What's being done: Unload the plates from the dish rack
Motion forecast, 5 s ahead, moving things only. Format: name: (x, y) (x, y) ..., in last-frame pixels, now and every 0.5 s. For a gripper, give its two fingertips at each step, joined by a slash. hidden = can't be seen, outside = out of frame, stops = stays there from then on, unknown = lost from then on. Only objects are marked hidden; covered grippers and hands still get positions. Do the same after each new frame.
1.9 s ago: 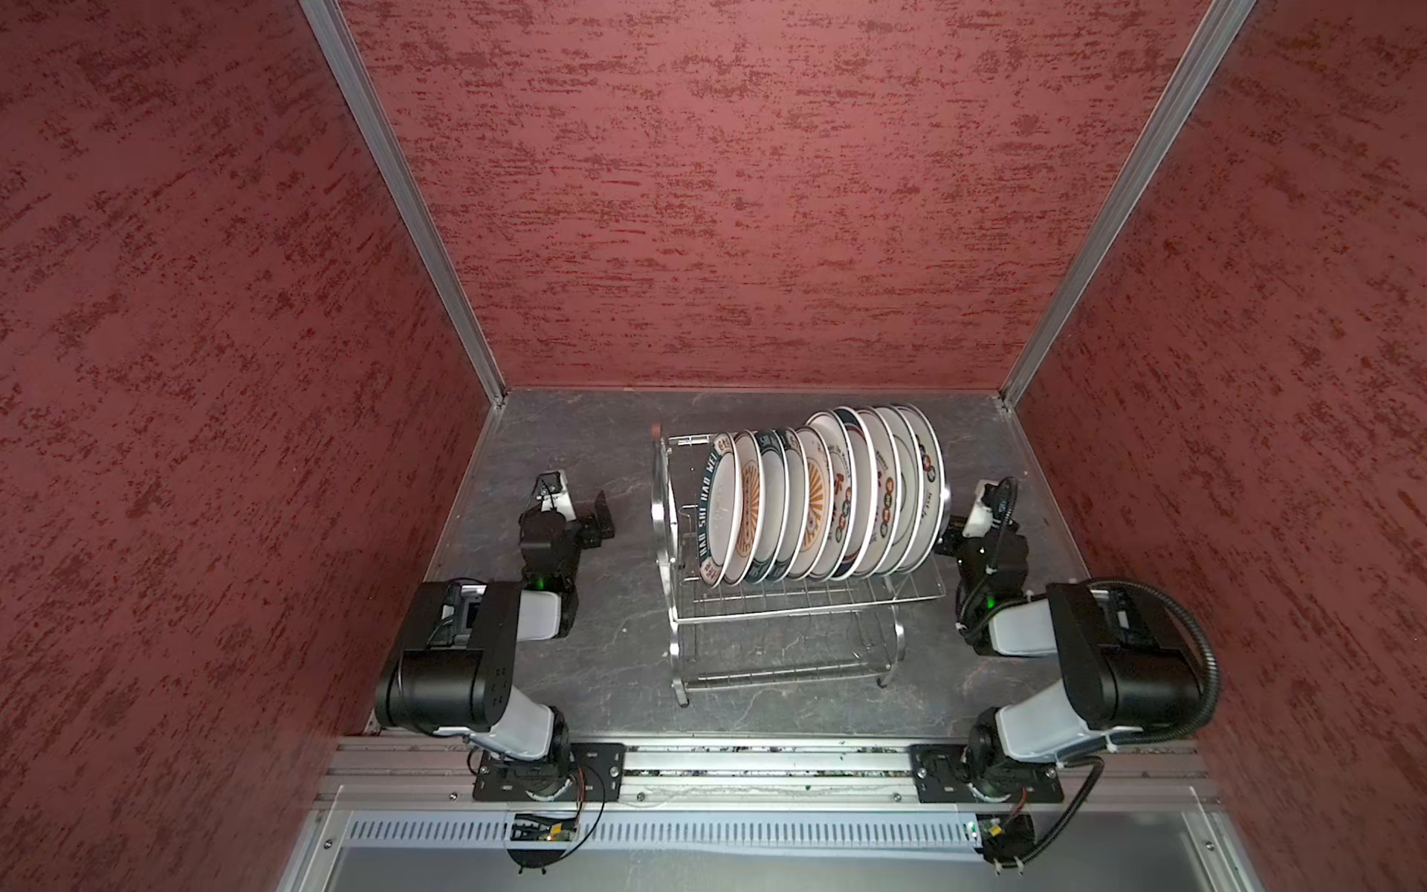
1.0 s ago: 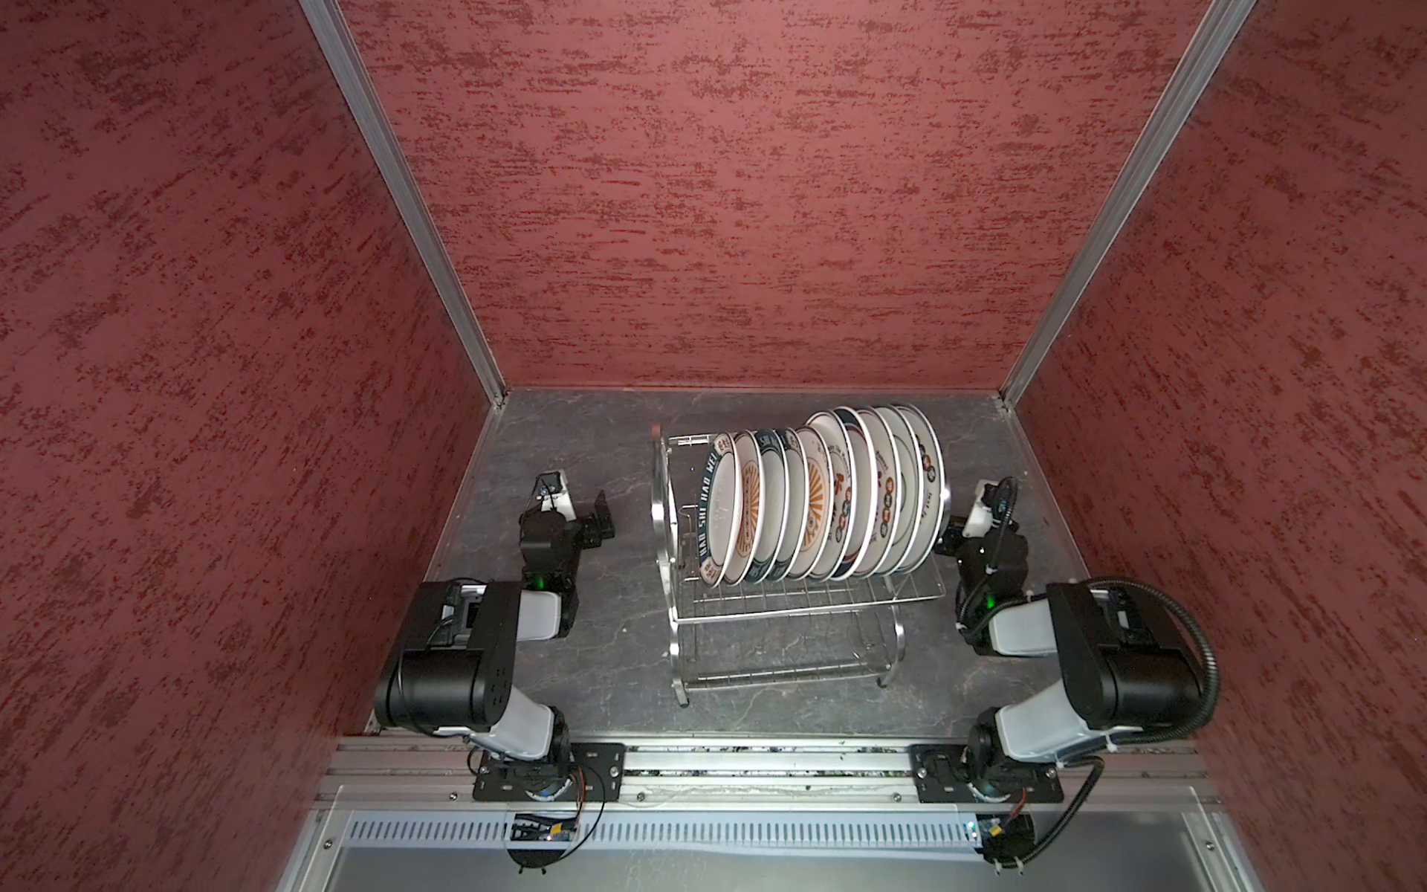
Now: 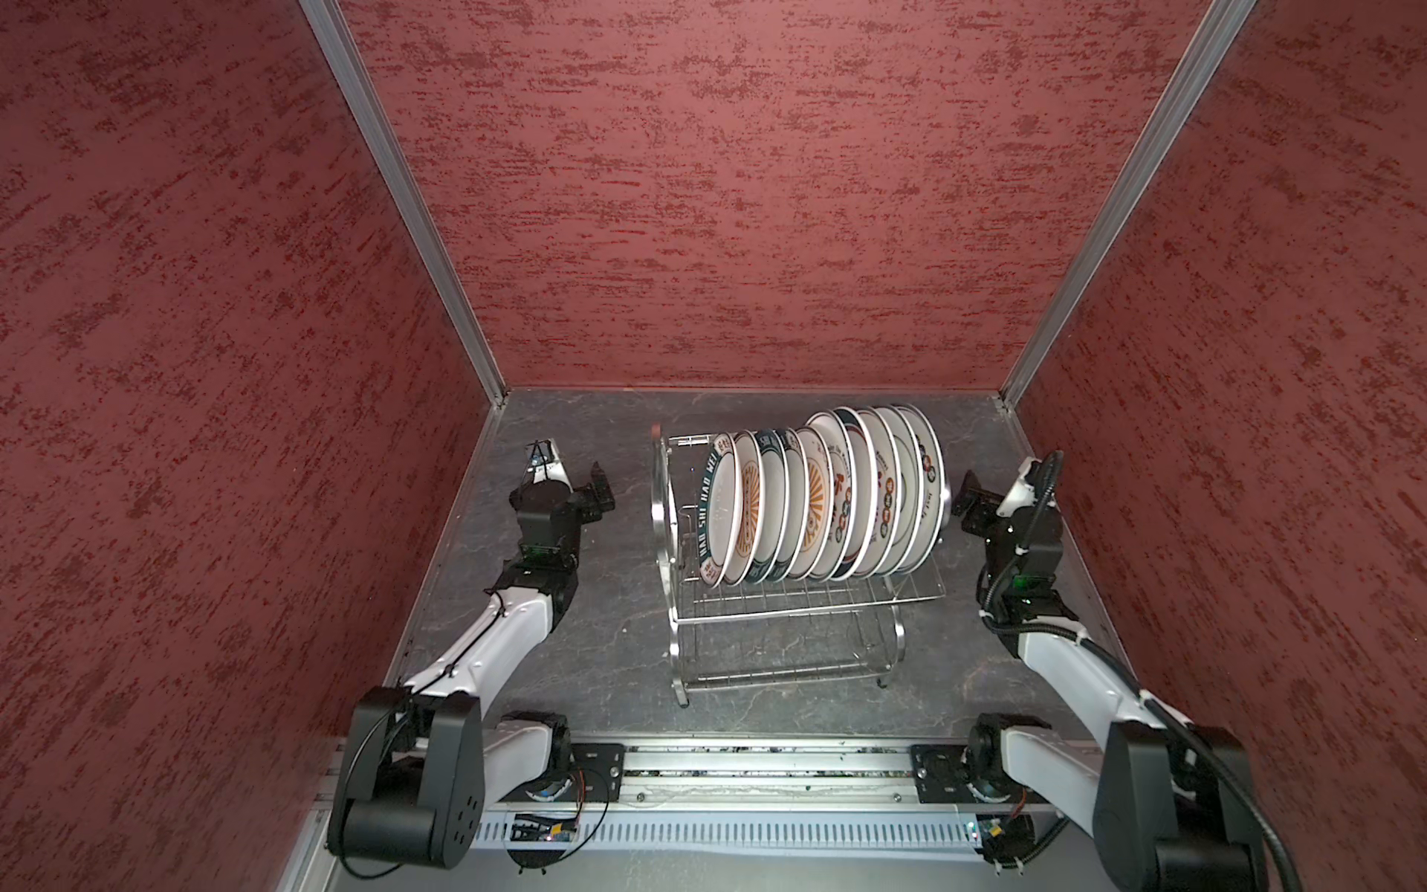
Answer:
robot's left gripper: (539, 478)/(596, 465) (569, 525)/(620, 501) (613, 569)/(656, 540) (646, 571)/(681, 546) (659, 566)/(689, 545) (675, 562)/(695, 548) (683, 553)/(697, 544) (689, 542)/(698, 537) (689, 539)/(695, 536) (690, 532)/(696, 529) (691, 519)/(697, 516)
robot's right gripper: (970, 472)/(1026, 492) (951, 483)/(1001, 502) (912, 512)/(953, 530) (889, 522)/(913, 536) (862, 534)/(881, 545) (851, 531)/(866, 538) (850, 524)/(859, 528) (851, 519)/(857, 522) (852, 516)/(857, 519) (855, 513)/(861, 516) (855, 501)/(860, 503)

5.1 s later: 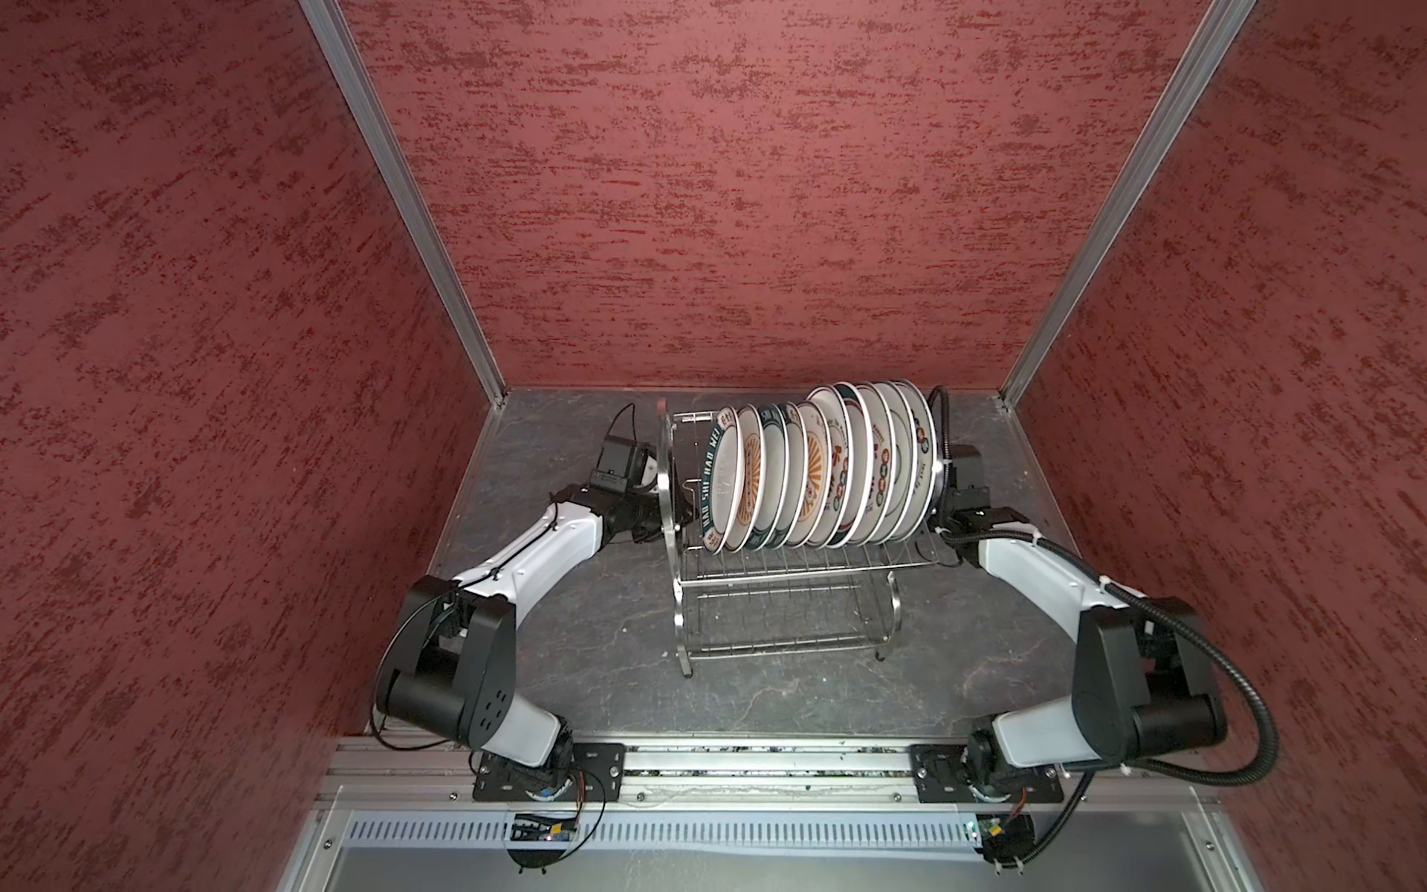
chrome wire dish rack: (796, 531) (790, 496) (785, 458) (782, 429) (778, 406) (775, 393) (773, 388) (770, 389) (766, 392) stops
white plate with red characters: (903, 462) (890, 423) (877, 384) (868, 354) (860, 333) (858, 320) (853, 317) (850, 318) (846, 321) stops
robot's left gripper: (690, 516)/(696, 513) (689, 486)/(695, 482) (694, 447)/(699, 443) (695, 419)/(700, 416) (696, 399)/(702, 395) (698, 385)/(707, 379) (687, 385)/(701, 375) (680, 395)/(699, 383) (671, 408)/(692, 394) (654, 422)/(677, 406) (646, 423)/(671, 404)
robot's right gripper: (854, 497)/(859, 499) (845, 468)/(850, 470) (842, 434)/(847, 438) (839, 408)/(843, 412) (835, 388)/(839, 392) (838, 381)/(842, 385) (833, 376)/(842, 381) (831, 382)/(845, 386) (837, 394)/(853, 400) (850, 402)/(869, 408) (852, 404)/(870, 410)

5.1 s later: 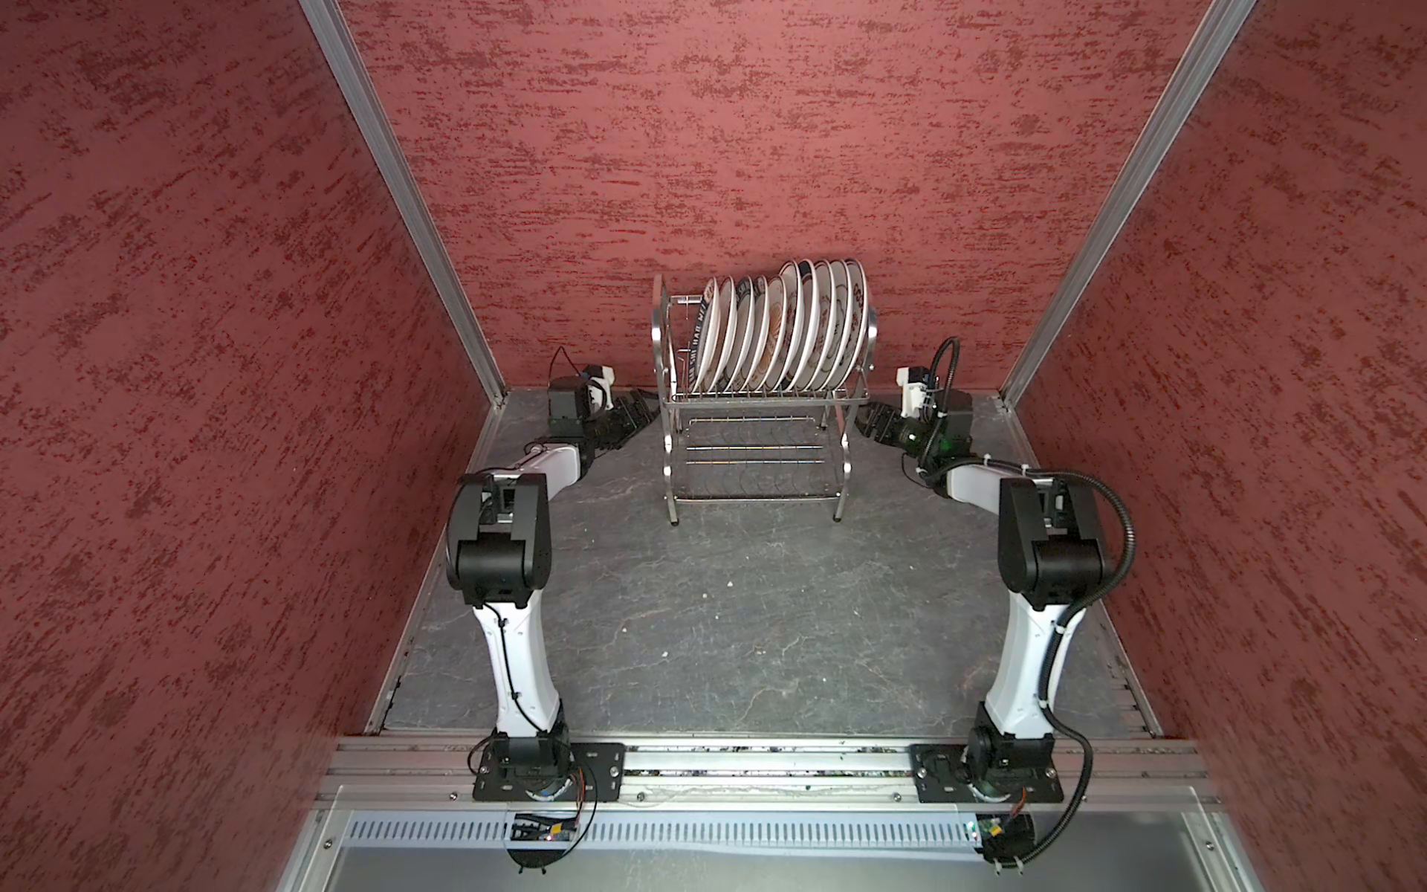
robot's left gripper: (642, 418)/(665, 399) (622, 422)/(647, 398) (593, 447)/(625, 420) (593, 479)/(633, 450) (581, 511)/(628, 482) (586, 526)/(634, 498) (592, 528)/(640, 503) (594, 531)/(642, 506) stops
robot's right gripper: (852, 404)/(871, 410) (857, 405)/(880, 412) (882, 404)/(915, 417) (940, 403)/(988, 424) (943, 387)/(999, 405) (872, 318)/(926, 324) (859, 308)/(896, 311) (859, 305)/(889, 307) (860, 308)/(887, 309) (859, 324)/(881, 325) (860, 324)/(873, 324)

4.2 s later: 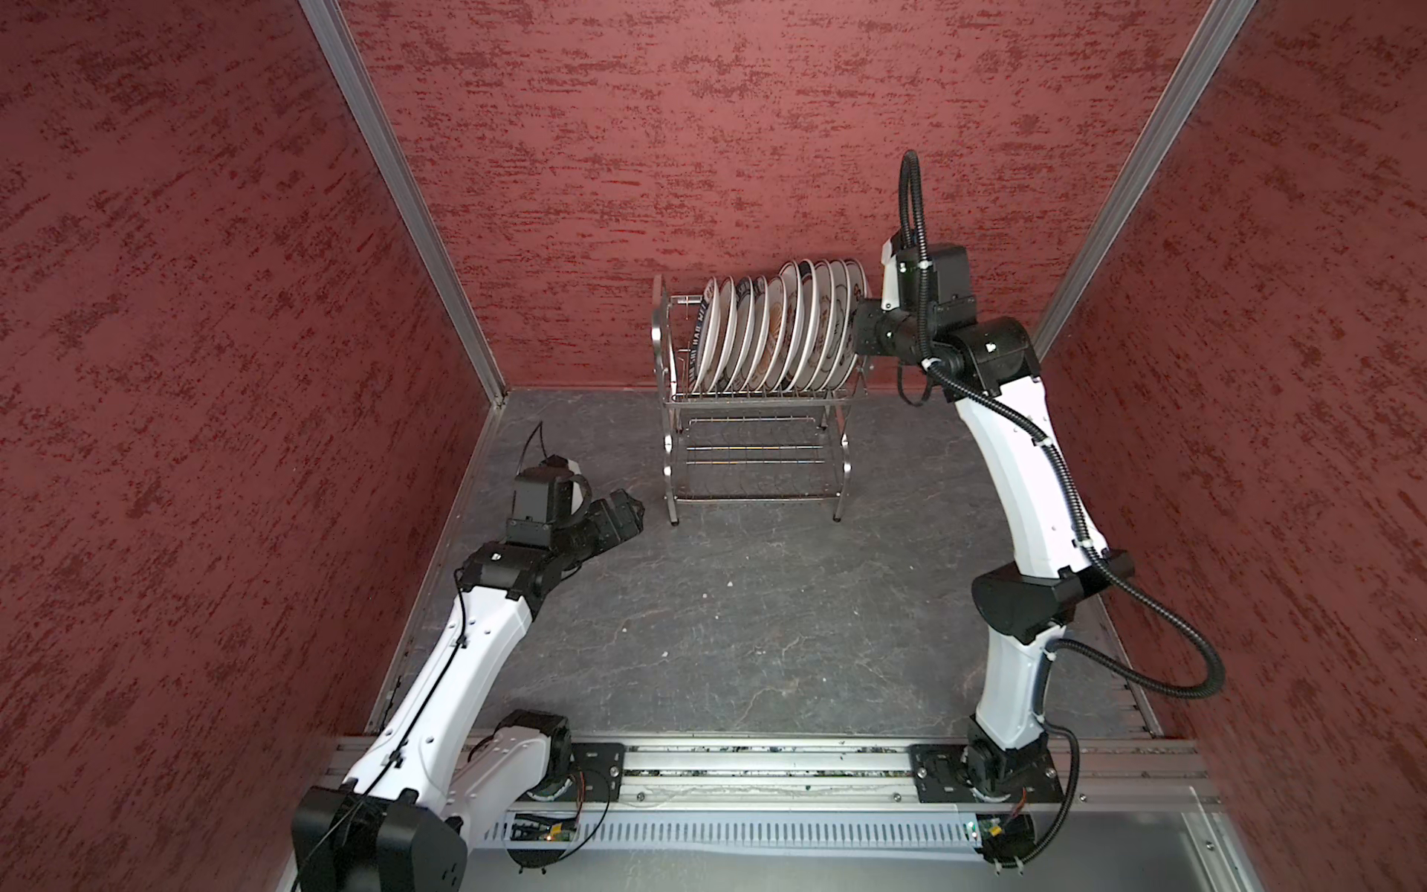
white plate with red characters: (841, 326) (842, 324) (844, 323) (845, 321) (848, 306) (850, 294) (853, 289) (858, 275) (869, 254) (891, 227) (921, 227)
robot's right gripper: (859, 316)/(885, 317) (858, 325)/(876, 325) (864, 322)/(875, 322) (870, 322)/(877, 322) (873, 316)/(879, 316) (886, 295)/(889, 295) (894, 293)/(898, 293) (898, 283)/(902, 284) (907, 270)/(911, 270) (931, 246)/(935, 247) (952, 244)/(956, 245)

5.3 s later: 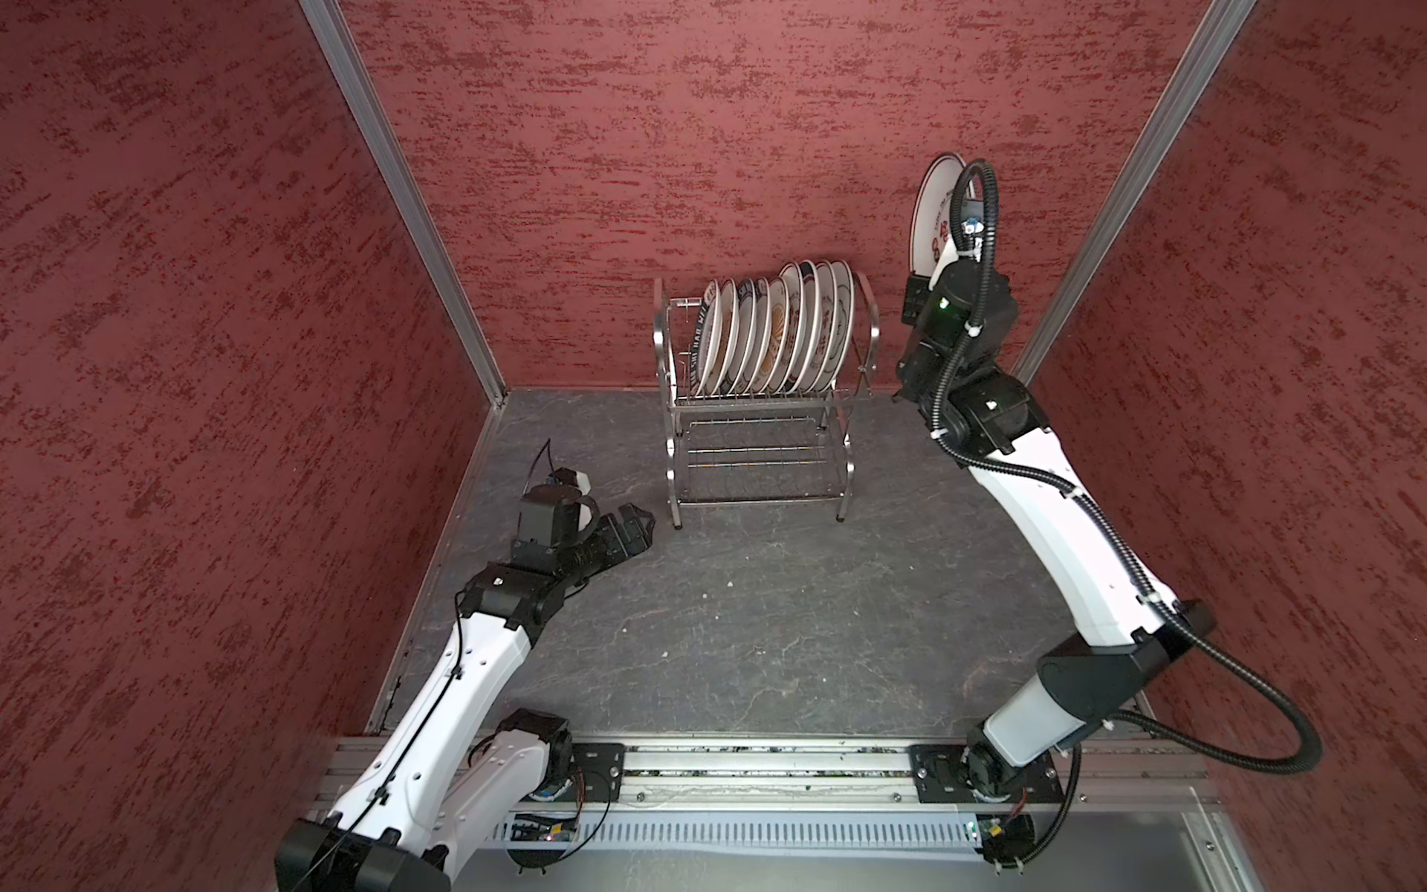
white plate with red characters: (939, 227) (930, 369) (911, 490) (849, 530) (787, 571) (769, 566) (763, 560) (754, 557) (712, 557) (647, 542) (606, 530)
robot's left gripper: (605, 542)/(652, 519) (627, 547)/(676, 529) (655, 563)/(704, 550) (687, 575)/(734, 563) (700, 571)/(742, 559) (717, 566)/(747, 555) (715, 565)/(725, 560) (711, 561)/(713, 560) (672, 568)/(674, 566) (604, 562)/(606, 560) (562, 553)/(564, 550)
robot's right gripper: (976, 258)/(980, 259) (1022, 376)/(1025, 377) (962, 510)/(966, 511) (883, 565)/(886, 565) (832, 570)/(834, 571) (811, 565)/(812, 566) (803, 559)/(805, 560) (798, 554)/(802, 558) (800, 530)/(820, 541) (858, 518)/(895, 532) (891, 521)/(933, 542)

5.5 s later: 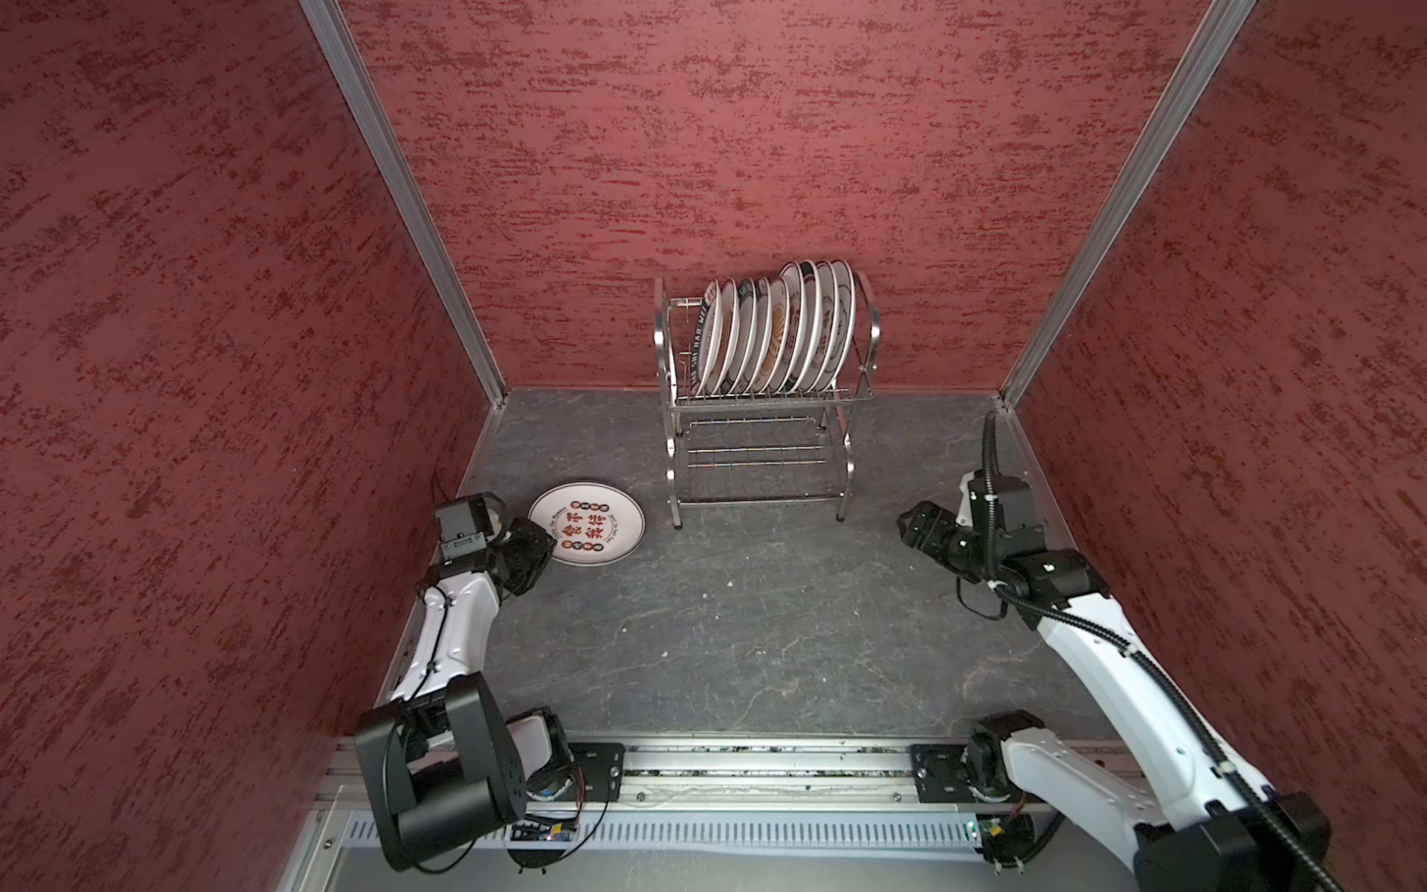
robot's left gripper: (552, 544)/(554, 541) (554, 541)/(556, 538) (553, 543)/(555, 537) (547, 554)/(553, 542) (540, 576)/(552, 552) (520, 590)/(541, 547) (538, 563)/(568, 515) (579, 547)/(621, 509) (588, 545)/(634, 511) stops
robot's right gripper: (899, 520)/(939, 544) (891, 518)/(928, 541) (887, 517)/(924, 540) (887, 517)/(924, 540) (888, 520)/(929, 542) (904, 463)/(949, 479) (904, 330)/(948, 339) (872, 265)/(908, 273) (852, 307)/(885, 311) (839, 326)/(863, 327) (846, 339)/(861, 340)

